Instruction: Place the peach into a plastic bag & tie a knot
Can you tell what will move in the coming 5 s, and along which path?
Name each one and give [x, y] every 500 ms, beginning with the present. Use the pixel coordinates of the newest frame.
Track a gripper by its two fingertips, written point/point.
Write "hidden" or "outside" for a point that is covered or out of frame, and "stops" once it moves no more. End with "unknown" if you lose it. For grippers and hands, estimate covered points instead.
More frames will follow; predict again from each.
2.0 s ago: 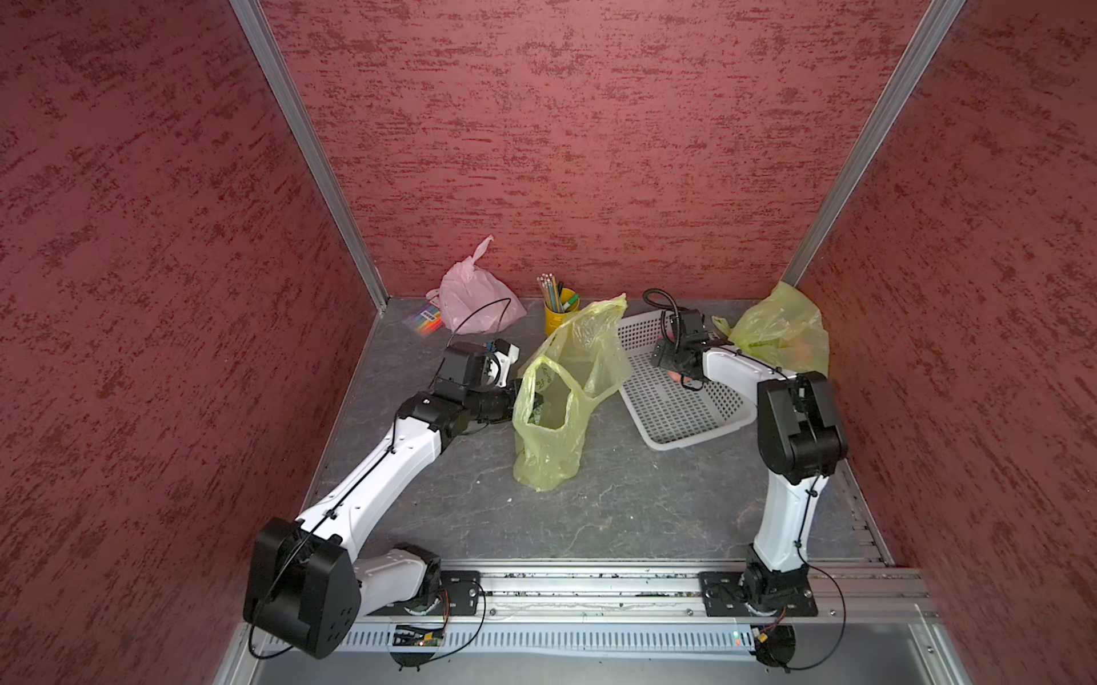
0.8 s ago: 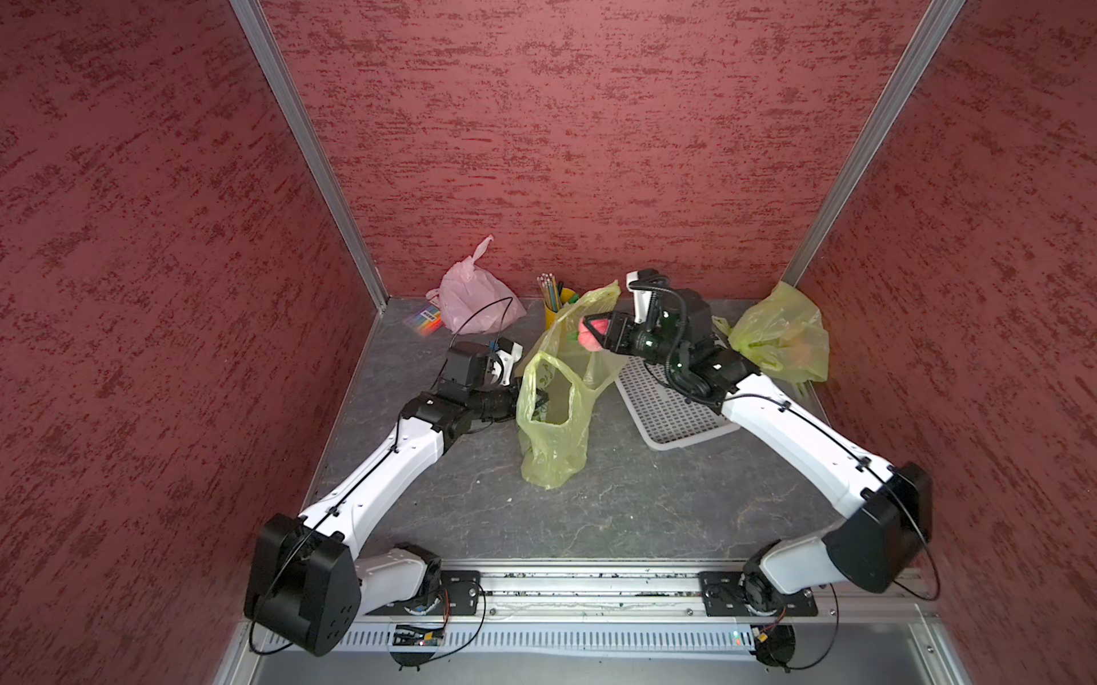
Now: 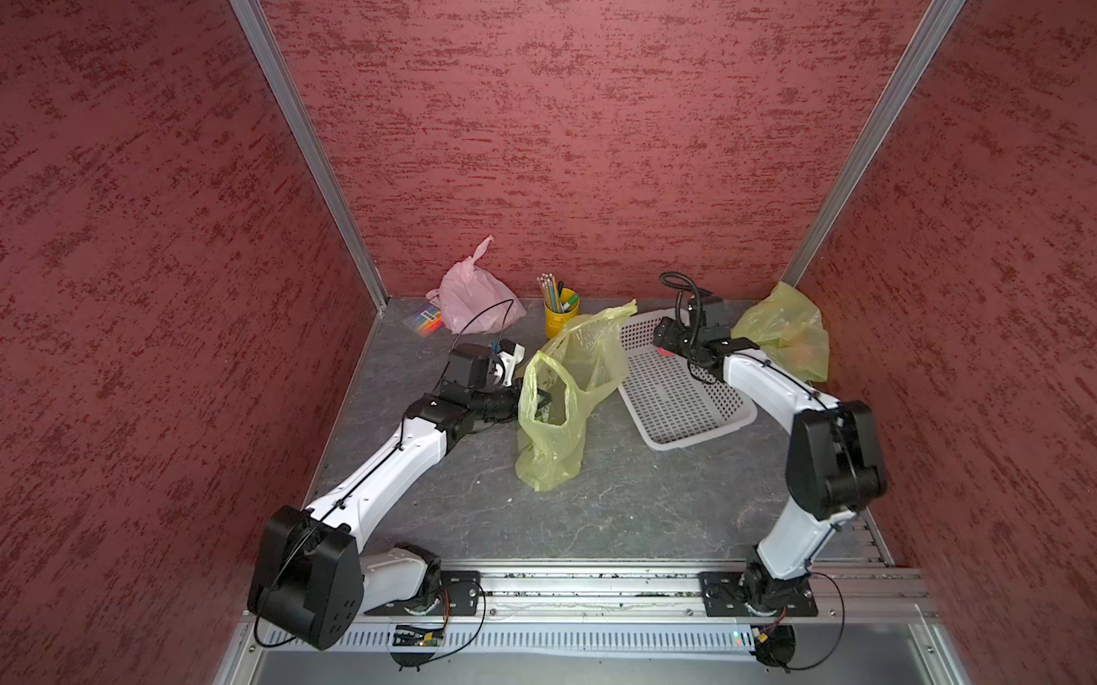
pink peach: [663, 349] [663, 349] hidden [642, 330] [572, 373] [554, 404] [554, 406] [555, 405] [551, 415] stops
yellow-green printed plastic bag: [564, 399] [564, 399] [564, 399] [563, 401] [558, 405] [556, 410] [552, 420] [555, 413] [572, 422] stops
robot's left gripper: [551, 398]/[551, 398] [550, 401]/[550, 401] [550, 400]/[550, 400] [549, 400]/[549, 400] [550, 404]/[550, 404] [550, 403]/[550, 403] [550, 403]/[550, 403] [528, 388]/[547, 384] [575, 350]/[605, 371] [618, 313]/[643, 346] [623, 331]/[637, 349]
robot's right gripper: [658, 328]/[688, 341] [652, 328]/[683, 341] [655, 343]/[670, 349] [641, 329]/[653, 334] [558, 356]/[582, 359] [551, 344]/[579, 343] [515, 368]/[550, 361] [565, 362]/[565, 362] [621, 389]/[621, 389] [636, 392]/[636, 392] [643, 389]/[643, 389]

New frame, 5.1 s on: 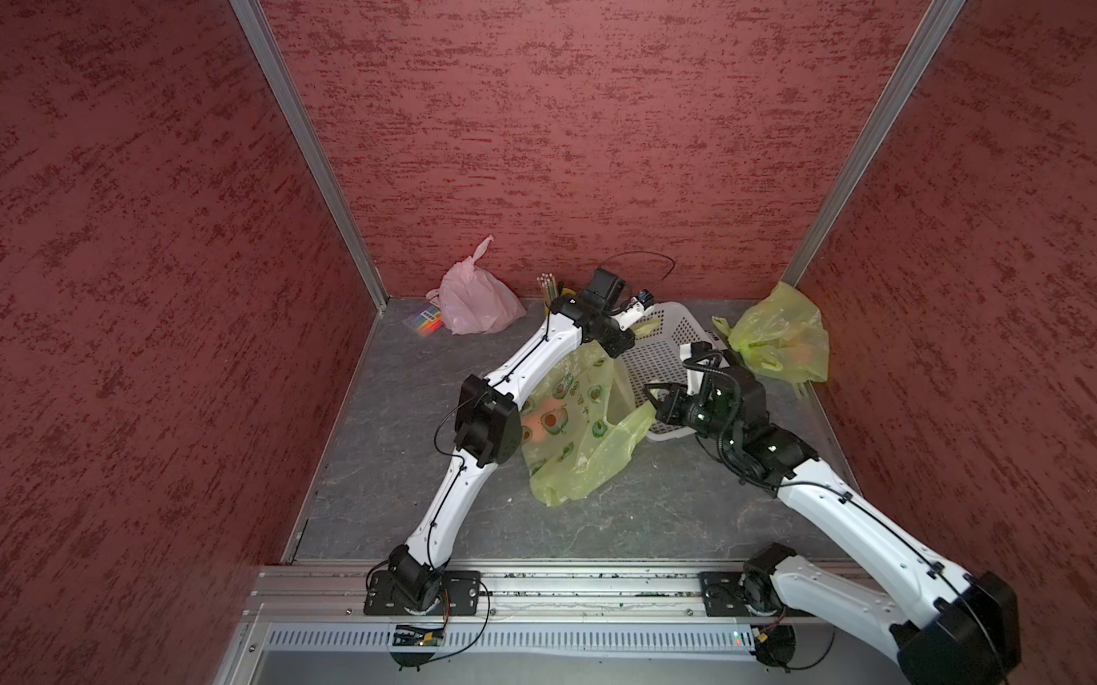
pink peach: [537, 426] [541, 415] [543, 414] [540, 428] [540, 428] [536, 412] [535, 427] [545, 448] [553, 455] stops
pink peach: [552, 418] [551, 405] [557, 380] [566, 420] [566, 420] [561, 417] [562, 431] [575, 446] [583, 453] stops
yellow-green printed plastic bag: [579, 423] [578, 390] [574, 378] [569, 387] [569, 387] [578, 386] [577, 397] [579, 409] stops
robot's left gripper: [627, 337]/[632, 344] [568, 308]/[568, 308] [552, 342]/[552, 342] [556, 341]/[556, 341] [558, 340]/[558, 340] [512, 342]/[552, 362] [530, 311]/[564, 340] [563, 351]/[569, 357] [554, 353]/[562, 360] stops
robot's right gripper: [643, 388]/[643, 388] [652, 360]/[652, 360] [631, 304]/[651, 307] [569, 296]/[596, 287] [547, 309]/[561, 305] [544, 278]/[544, 278] [538, 304]/[538, 304] [540, 307]/[540, 307] [553, 311]/[553, 311] [558, 313]/[571, 310] [662, 326]/[704, 332]

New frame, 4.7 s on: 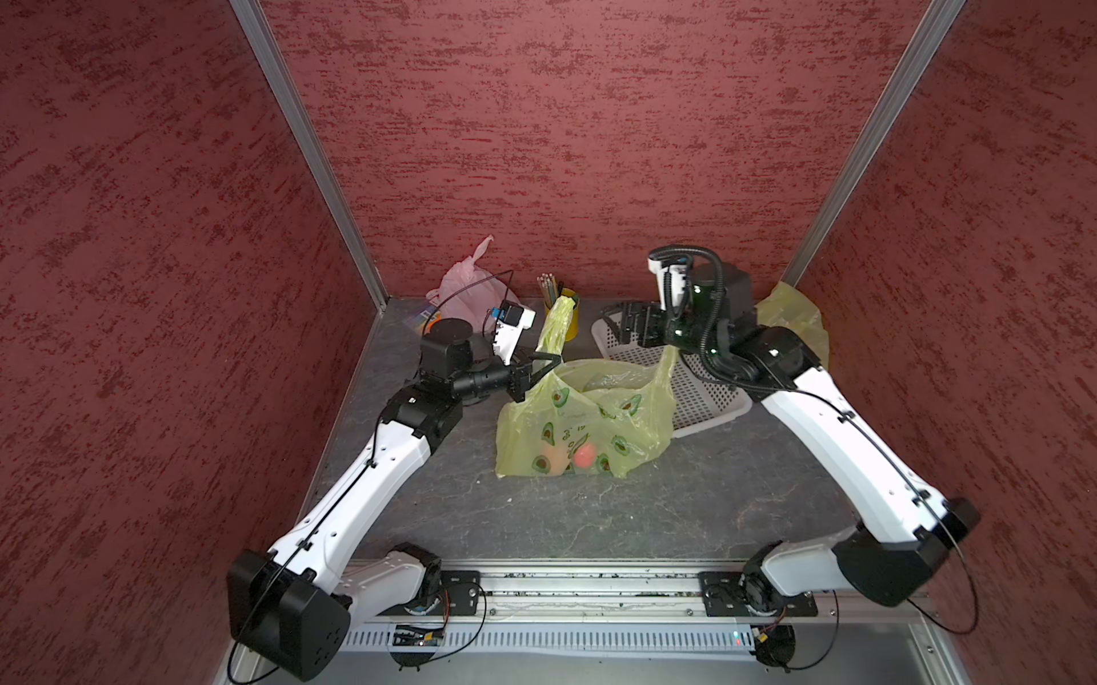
robot's left gripper: [559, 359]/[559, 359] [559, 359]/[559, 359] [561, 363]/[561, 363] [576, 369]/[576, 370] [574, 366]/[589, 383] [575, 366]/[587, 381] [577, 368]/[586, 379] [583, 372]/[583, 372] [581, 370]/[581, 370] [581, 371]/[581, 371] [575, 377]/[580, 381]
robot's right gripper: [604, 311]/[642, 309] [652, 336]/[691, 342] [635, 326]/[635, 326] [559, 336]/[559, 336] [559, 351]/[559, 351] [553, 350]/[553, 350] [551, 354]/[551, 354] [552, 354]/[552, 353] [580, 314]/[598, 310] [559, 332]/[570, 333] [570, 326]/[570, 326]

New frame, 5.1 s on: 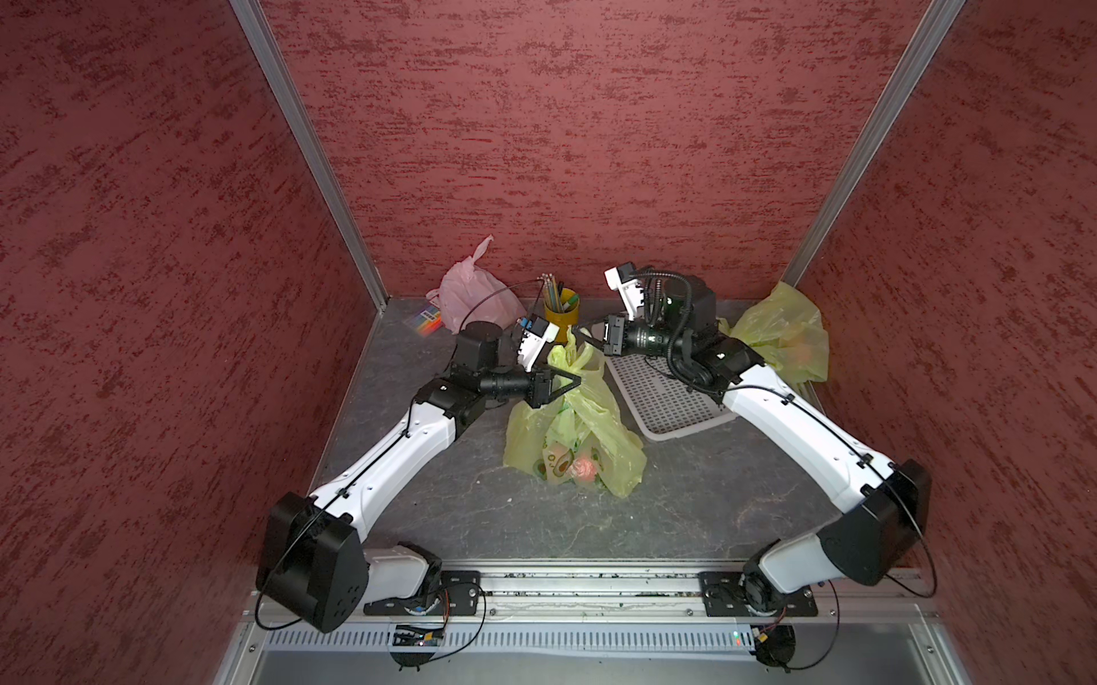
robot's right gripper: [573, 328]/[573, 328] [568, 371]/[568, 371] [556, 410]/[556, 410] [565, 408]/[565, 408] [562, 409]/[562, 409] [558, 414]/[558, 414] [572, 395]/[587, 385] [559, 403]/[581, 386] [557, 417]/[573, 403] [551, 419]/[564, 409] [558, 415]/[559, 414]

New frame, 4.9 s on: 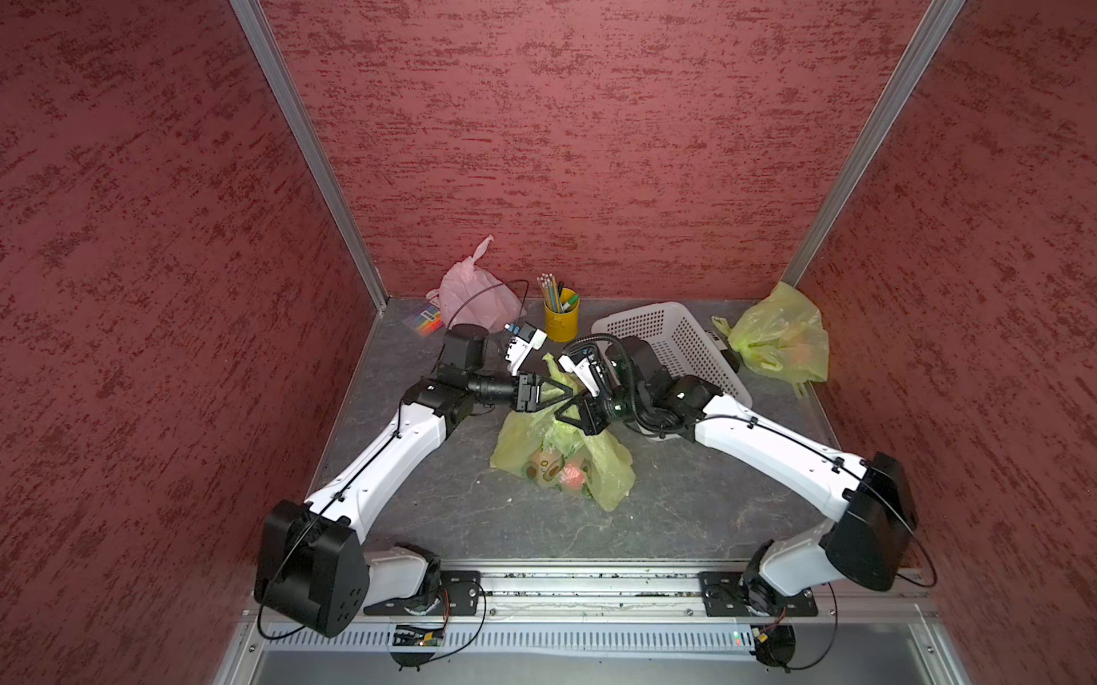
pink peach: [547, 464] [557, 449] [557, 447] [545, 432] [542, 438] [562, 459] hidden hidden hidden hidden hidden
pink peach: [573, 474] [581, 459] [581, 457] [566, 445] [562, 452] [584, 464] [607, 462] [599, 438] stops
yellow-green printed plastic bag: [562, 444] [578, 426] [581, 421] [571, 410] [567, 416] [581, 425] [595, 433] [586, 413] stops
robot's left gripper: [564, 390]/[571, 394] [563, 393]/[574, 404] [568, 404]/[582, 423] [559, 394]/[559, 394] [551, 399]/[551, 399] [576, 416]/[576, 416] [607, 424]/[607, 424] [602, 426]/[602, 426] [570, 420]/[580, 434] [540, 358]/[553, 372] [563, 340]/[570, 345]
robot's right gripper: [555, 416]/[557, 415] [571, 396]/[571, 396] [573, 385]/[573, 385] [573, 383]/[575, 382] [580, 376]/[580, 376] [589, 352]/[589, 352] [587, 345]/[587, 345] [576, 344]/[576, 344] stops

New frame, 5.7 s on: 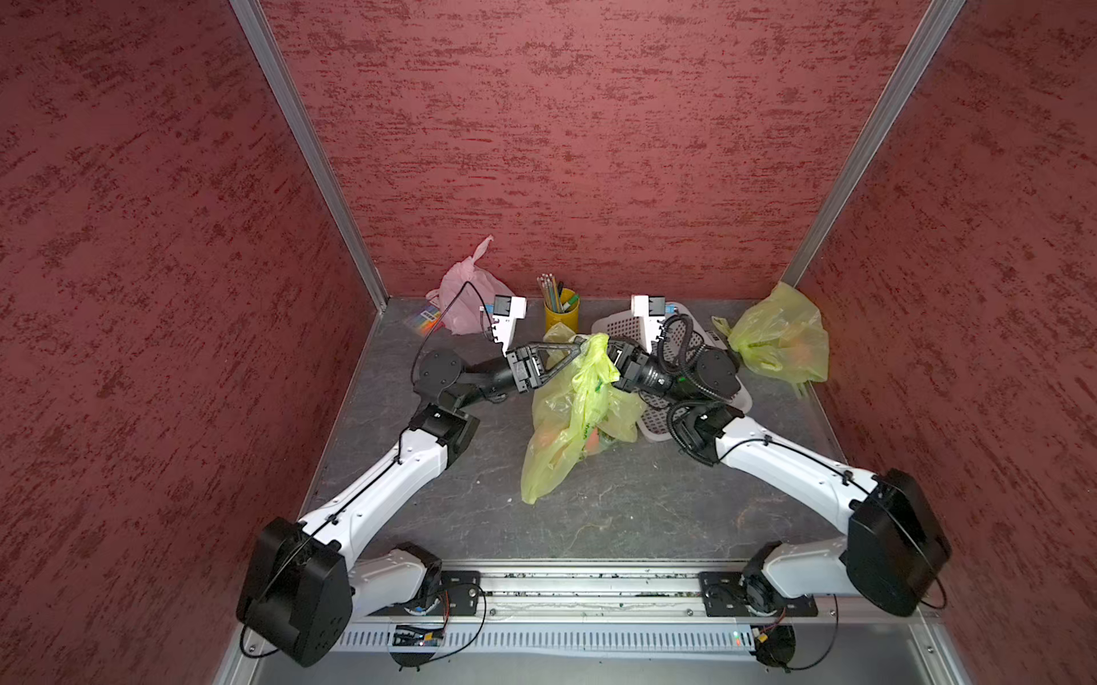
pink peach: hidden hidden hidden hidden [530, 440] [530, 440] [530, 440] [518, 410] [509, 420] [507, 440] [507, 440]
pink peach: [593, 440] [593, 437] [596, 437] [591, 444] hidden hidden hidden hidden [533, 421] stops
yellow-green printed plastic bag: [578, 413] [578, 411] [579, 413] [576, 414] [545, 414] [545, 414] [545, 414] [536, 391] [519, 393] [513, 404] [513, 404]
robot's left gripper: [578, 348]/[579, 350] [577, 344]/[576, 344] [583, 350]/[583, 350] [562, 348]/[562, 348] [541, 368]/[541, 368] [541, 368]/[541, 368] [542, 369]/[542, 369] [512, 317]/[512, 317] [447, 311]/[471, 302] [411, 337]/[452, 324] [422, 396]/[461, 389]
robot's right gripper: [576, 338]/[576, 338] [578, 336]/[578, 336] [577, 337]/[577, 337] [575, 346]/[576, 344] [592, 374]/[603, 369] [571, 396]/[577, 392] [560, 398]/[565, 395] [575, 396]/[575, 396] [577, 415]/[599, 408] [653, 347]/[695, 350] [714, 372]/[759, 383]

